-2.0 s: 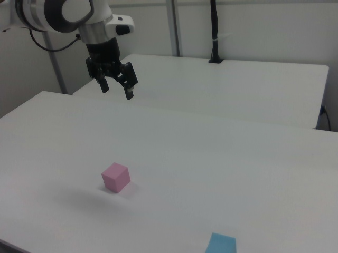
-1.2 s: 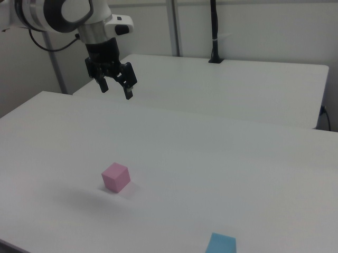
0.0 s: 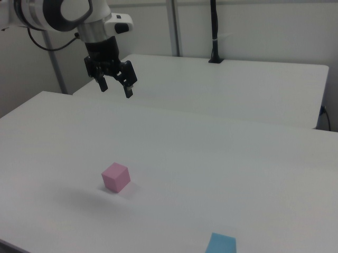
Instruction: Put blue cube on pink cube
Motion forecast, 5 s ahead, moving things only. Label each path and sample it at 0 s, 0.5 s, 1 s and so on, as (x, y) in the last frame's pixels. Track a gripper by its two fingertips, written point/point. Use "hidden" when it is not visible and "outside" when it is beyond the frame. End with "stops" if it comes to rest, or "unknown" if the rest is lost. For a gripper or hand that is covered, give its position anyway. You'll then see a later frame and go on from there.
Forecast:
blue cube: (221, 250) (221, 250) (221, 250) (221, 250) (221, 250) (221, 250) (221, 250) (221, 250) (221, 250) (218, 245) (213, 237)
gripper: (128, 96)/(105, 91) (129, 96)/(105, 91) (128, 96)/(105, 92) (126, 100)/(102, 95) (140, 117)/(115, 114) (192, 160)/(159, 154) (221, 210)/(188, 200) (232, 234)/(198, 223) (235, 251)/(203, 240) outside/(208, 245) (233, 251)/(214, 243)

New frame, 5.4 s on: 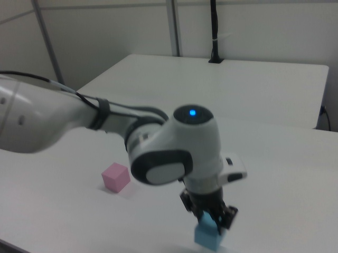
blue cube: (210, 232) (177, 169) (155, 148) (136, 140) (118, 131) (111, 142) (112, 155) (115, 160) (114, 162) (113, 163) (112, 164)
gripper: (223, 235)/(205, 227) (188, 170)/(172, 161) (148, 124)/(135, 116) (126, 104)/(112, 99) (120, 121)/(107, 116) (117, 143)/(105, 138) (118, 154)/(107, 149) (121, 159)/(109, 155) (116, 160)/(105, 156) (122, 160)/(105, 155) (124, 158)/(106, 153)

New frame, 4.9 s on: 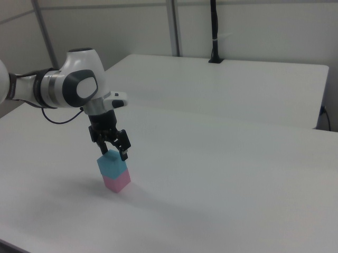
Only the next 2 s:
gripper: (124, 159)/(105, 154) (126, 130)/(109, 124) (122, 101)/(100, 98) (122, 99)/(96, 95) (125, 100)/(99, 96)

